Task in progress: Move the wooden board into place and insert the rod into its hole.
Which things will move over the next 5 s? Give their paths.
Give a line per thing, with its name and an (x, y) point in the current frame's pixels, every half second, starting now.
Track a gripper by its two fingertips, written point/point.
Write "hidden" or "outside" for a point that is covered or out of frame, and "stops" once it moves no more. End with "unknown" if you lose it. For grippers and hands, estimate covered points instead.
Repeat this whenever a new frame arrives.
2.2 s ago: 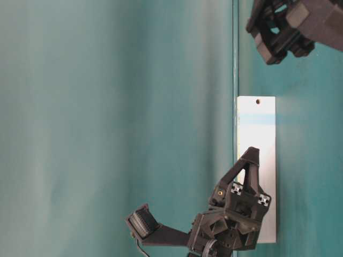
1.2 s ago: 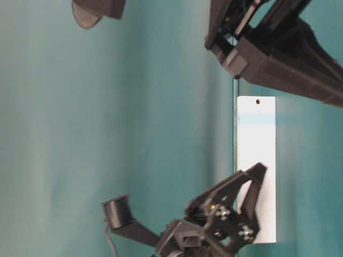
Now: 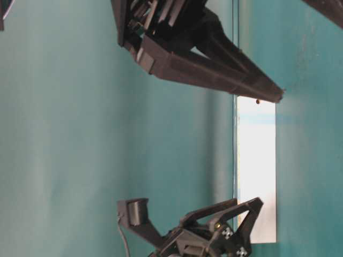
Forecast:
white wooden board: (257, 170) (257, 170) (256, 170) (258, 145) (262, 103) (268, 61) (302, 51) (318, 46) (322, 44) stops
left gripper: (260, 200)/(236, 200) (274, 187)/(239, 192) (275, 185)/(246, 190) (278, 155)/(256, 160) (285, 105)/(266, 110) (294, 56)/(275, 61) (329, 19)/(311, 27) (342, 3)/(332, 8) (342, 0)/(335, 3) (342, 24)/(333, 29) (342, 63)/(338, 70)
right gripper: (280, 97)/(342, 29) (274, 98)/(342, 32) (251, 89)/(316, 23) (209, 72)/(270, 12) (164, 54)/(222, 6) (121, 36)/(174, 0) outside outside outside outside outside

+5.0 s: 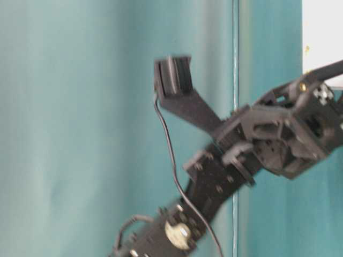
left gripper: (342, 63)/(339, 70) (342, 71)/(327, 82) (342, 74)/(328, 89) (342, 78)/(331, 90) stops
right gripper: outside outside (265, 87)/(320, 46) outside outside outside outside outside outside outside (183, 218)/(189, 225)

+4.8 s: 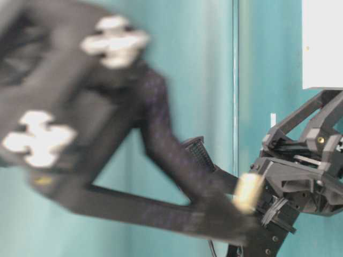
small wooden rod: (247, 196) (170, 154) (164, 67) (181, 23) (205, 25) (224, 36) (244, 44) (263, 52) (274, 56) (284, 55) (297, 55)
left gripper: (342, 80)/(333, 90) (342, 79)/(332, 89) (342, 76)/(329, 87) (337, 52)/(319, 63) (339, 39)/(322, 53) (342, 48)/(328, 61) (342, 57)/(329, 70) (342, 67)/(331, 79) stops
right gripper: (244, 228)/(253, 236) (158, 176)/(163, 180) (149, 85)/(156, 84) (164, 38)/(173, 34) (188, 39)/(196, 35) (206, 50)/(215, 46) (225, 58)/(234, 54) (243, 65)/(254, 62) (255, 69)/(265, 65) (264, 70)/(275, 66) (276, 71)/(288, 66)

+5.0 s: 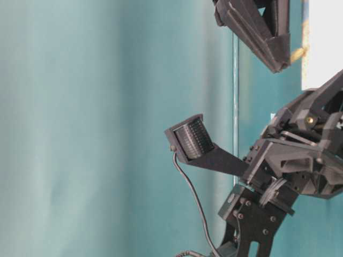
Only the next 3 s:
small wooden rod: (296, 55) (302, 55) (302, 55) hidden hidden hidden (302, 48)
right gripper: (276, 71)/(288, 66) (282, 71)/(294, 65) (282, 71)/(295, 65) (290, 62)/(302, 55) (295, 60)/(307, 53) (295, 55)/(307, 48) (266, 46)/(288, 30)

